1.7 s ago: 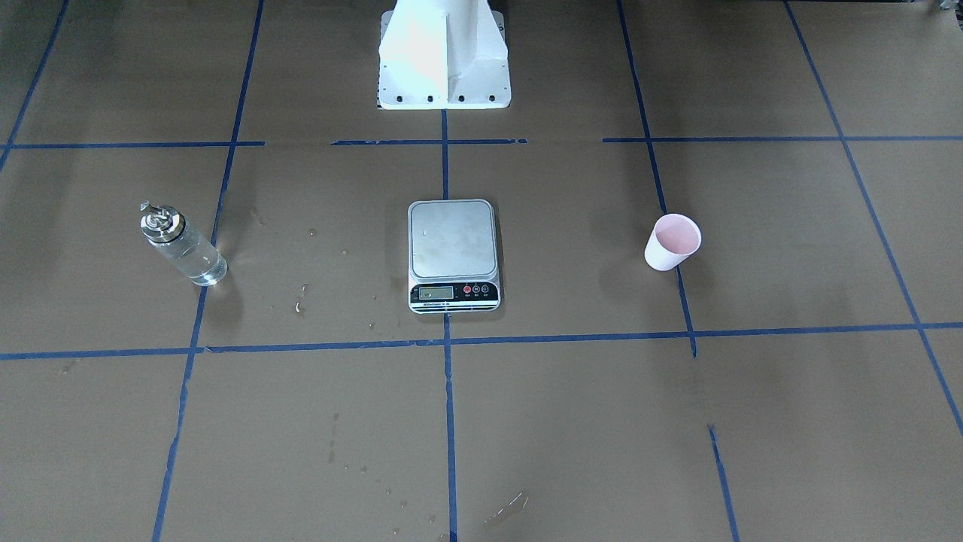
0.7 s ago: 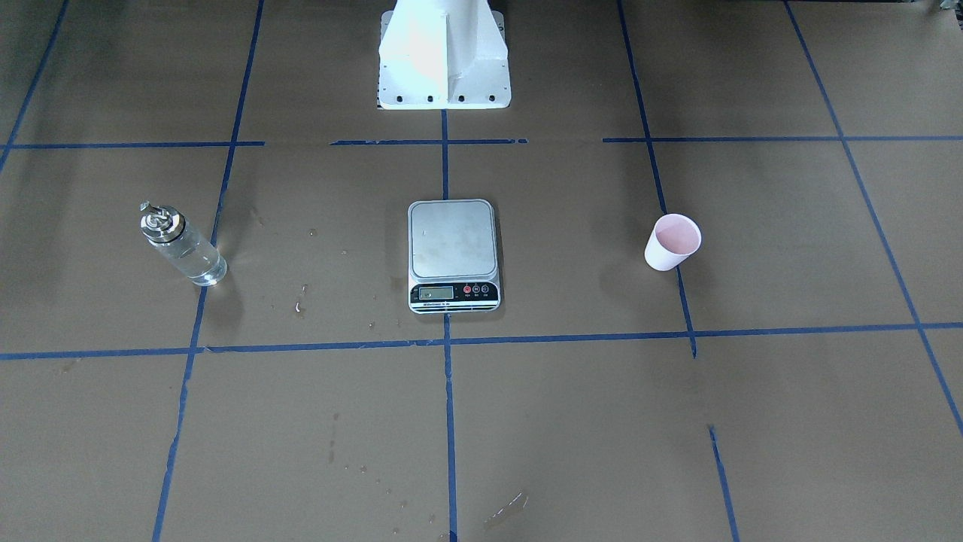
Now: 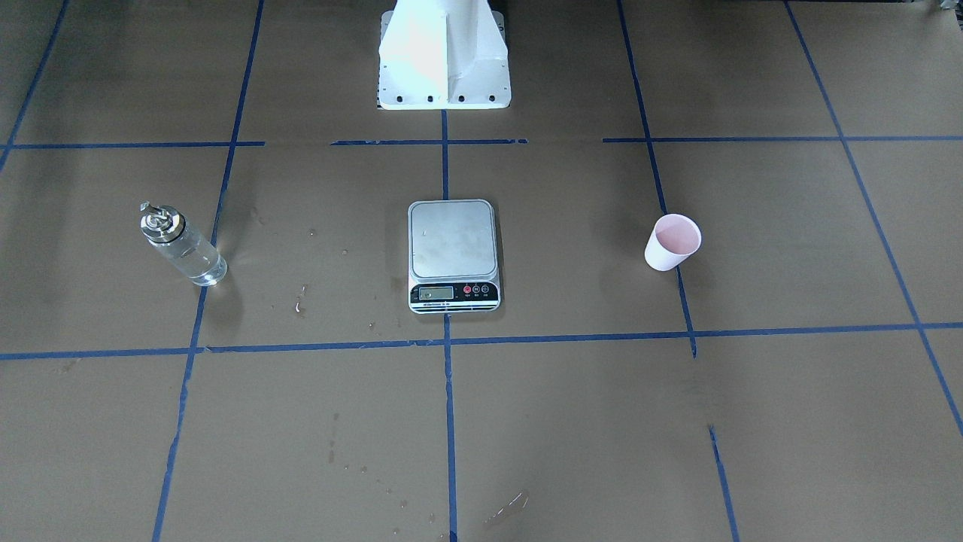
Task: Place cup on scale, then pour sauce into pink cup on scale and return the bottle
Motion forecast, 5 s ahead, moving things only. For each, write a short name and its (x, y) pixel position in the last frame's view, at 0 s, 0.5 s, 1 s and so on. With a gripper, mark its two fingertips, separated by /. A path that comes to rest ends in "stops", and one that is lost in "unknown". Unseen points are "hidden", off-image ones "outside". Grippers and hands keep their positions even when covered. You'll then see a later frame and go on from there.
pink cup: (673, 242) (673, 242) (673, 242) (673, 242) (673, 242) (674, 242) (623, 238) (565, 232) (507, 227) (481, 226) (467, 227)
robot's left gripper: outside outside/(904, 180) (815, 230)/(757, 211) (743, 237)/(700, 236) (719, 233)/(680, 234) (705, 231)/(682, 232) (688, 225)/(686, 225) (636, 212)/(635, 212) (540, 208)/(538, 208) (494, 222)/(492, 222) (483, 216)/(482, 216)

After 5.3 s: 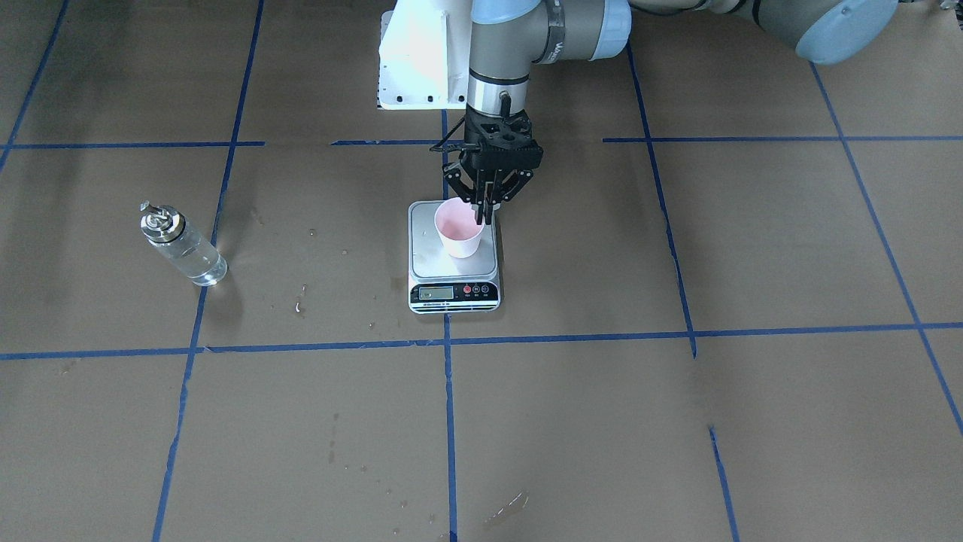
robot's left gripper: (483, 214)/(479, 214) (491, 212)/(468, 212) (537, 186)/(480, 180) (702, 183)/(635, 172) outside/(921, 177) outside outside stops
robot's right gripper: outside outside outside outside (23, 164)/outside (125, 150)/(63, 169) (181, 159)/(124, 173) (221, 191)/(166, 200) (226, 215)/(170, 223) (213, 225)/(155, 230) (214, 236)/(155, 241)

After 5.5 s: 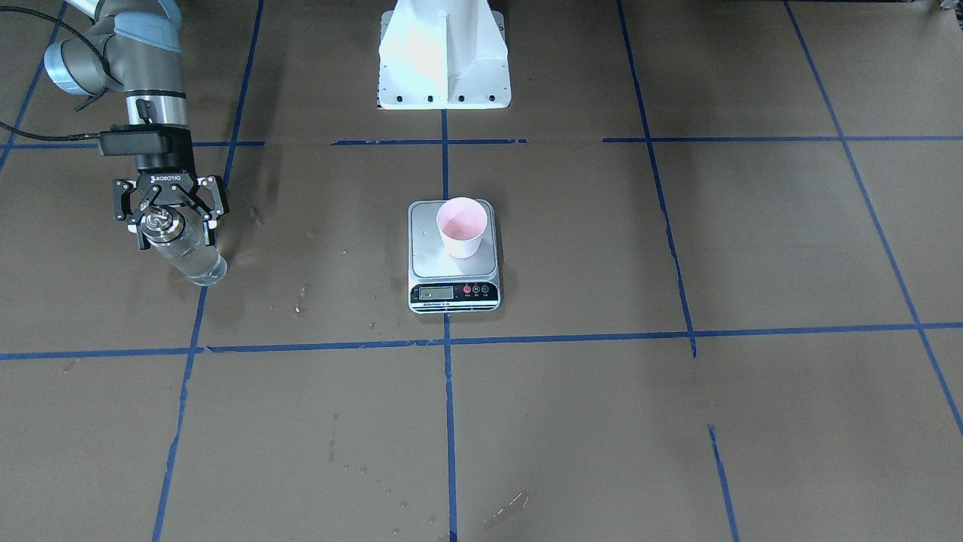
clear bottle with metal spout: (185, 247) (185, 247) (186, 246) (181, 245) (173, 245) (176, 244) (231, 238) (286, 231) (328, 239) (343, 237) (349, 233)
robot's right gripper: (210, 244)/(149, 248) (210, 246)/(149, 250) (204, 250)/(161, 254) (212, 232)/(165, 239) (199, 231)/(146, 240) (209, 250)/(154, 256) (258, 253)/(205, 255) (317, 236)/(275, 229) (347, 239)/(325, 225) (373, 246)/(369, 228) (369, 238)/(371, 218)

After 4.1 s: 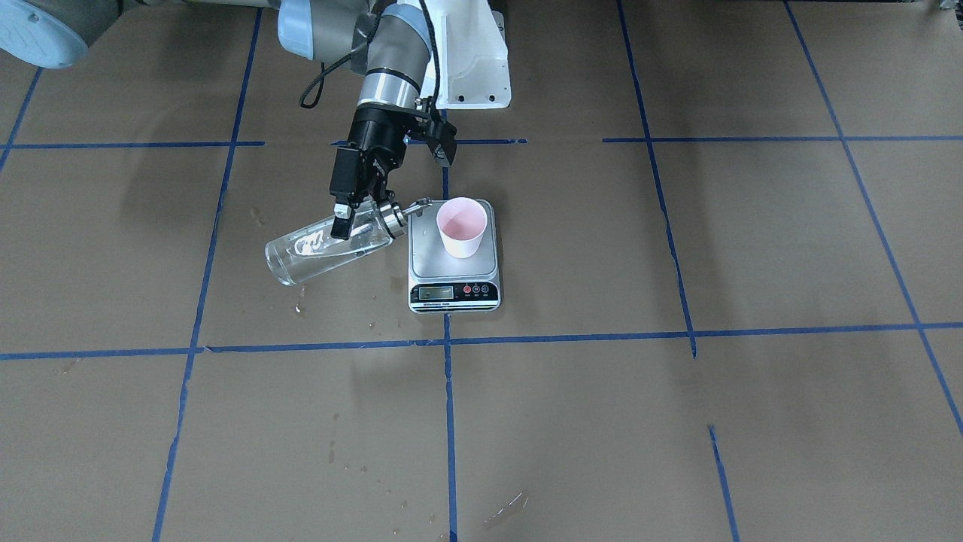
clear bottle with metal spout: (339, 241) (344, 236) (350, 231) (354, 229) (354, 229) (354, 229) (354, 229) (354, 227) (366, 225) (375, 218) (360, 192)
robot's right gripper: (359, 244)/(342, 229) (375, 242)/(373, 224) (367, 237)/(371, 217) (367, 236)/(372, 214) (367, 236)/(372, 214) (368, 236)/(372, 214) (367, 236)/(372, 215) (370, 235)/(372, 213) (382, 235)/(365, 218) (411, 215)/(374, 209) (420, 170)/(372, 175)

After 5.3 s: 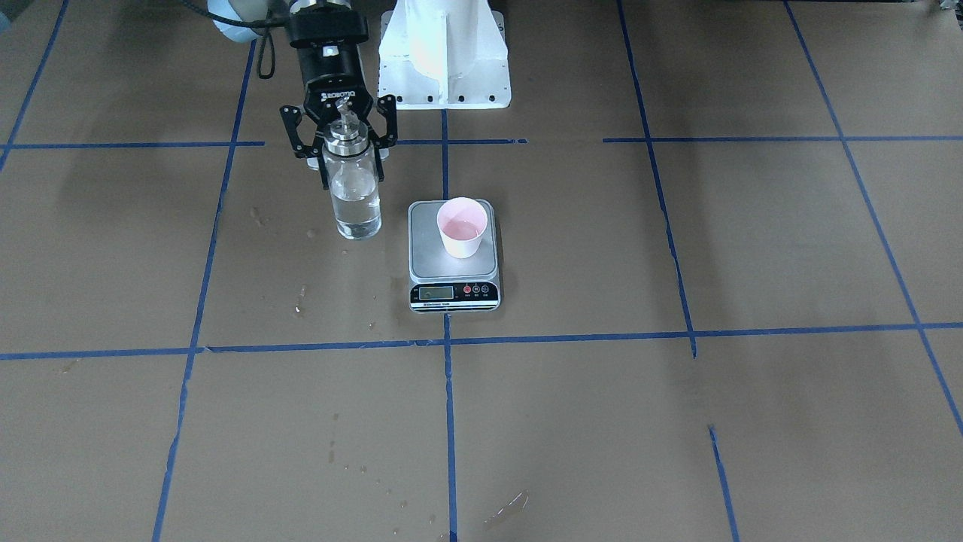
clear bottle with metal spout: (352, 178) (279, 200) (241, 212) (229, 216) (223, 219) (220, 220) stops
robot's right gripper: (386, 173)/(339, 180) (309, 202)/(264, 207) (257, 219)/(213, 220) (250, 222)/(207, 223) (244, 226)/(201, 226) (243, 227)/(199, 227) (240, 227)/(197, 228) (238, 227)/(195, 228) (238, 226)/(193, 227) (240, 225)/(190, 226) (245, 221)/(184, 222)

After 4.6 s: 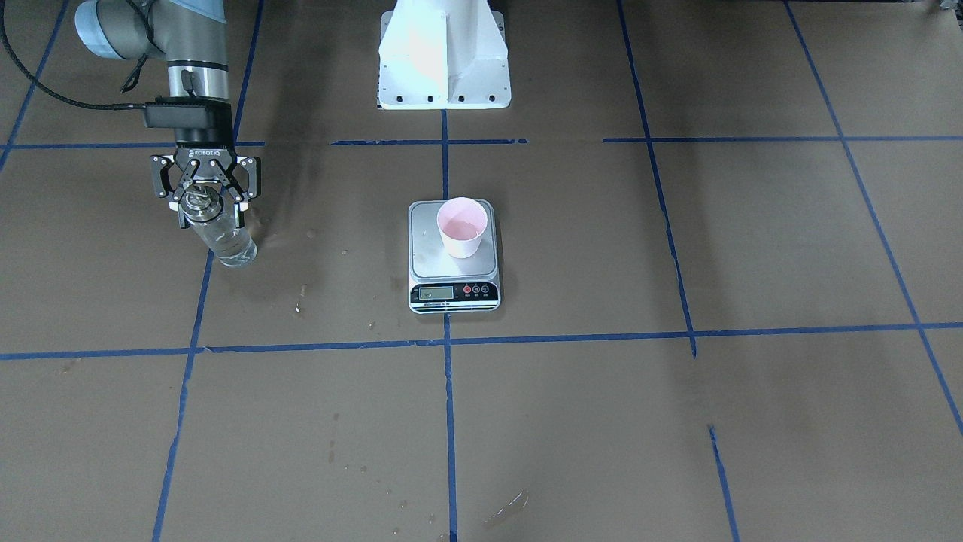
robot's right gripper: (240, 225)/(190, 226) (245, 222)/(184, 222) (241, 221)/(182, 222) (250, 210)/(194, 213) (217, 201)/(160, 205) (159, 208)/(97, 215) (76, 218)/(5, 227) outside outside outside outside

